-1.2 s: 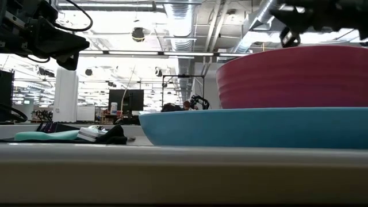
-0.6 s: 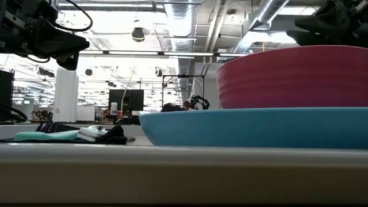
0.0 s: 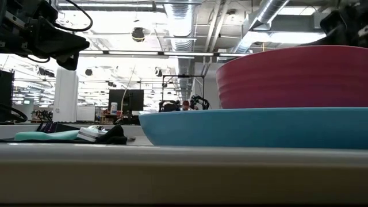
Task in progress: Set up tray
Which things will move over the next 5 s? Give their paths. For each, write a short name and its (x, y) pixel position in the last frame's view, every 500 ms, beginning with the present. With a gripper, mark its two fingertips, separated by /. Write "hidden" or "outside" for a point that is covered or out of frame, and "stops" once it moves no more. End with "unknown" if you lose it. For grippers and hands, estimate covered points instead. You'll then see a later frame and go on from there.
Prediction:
robot's right gripper: (294, 48)/(288, 53) (297, 70)/(291, 72) stops

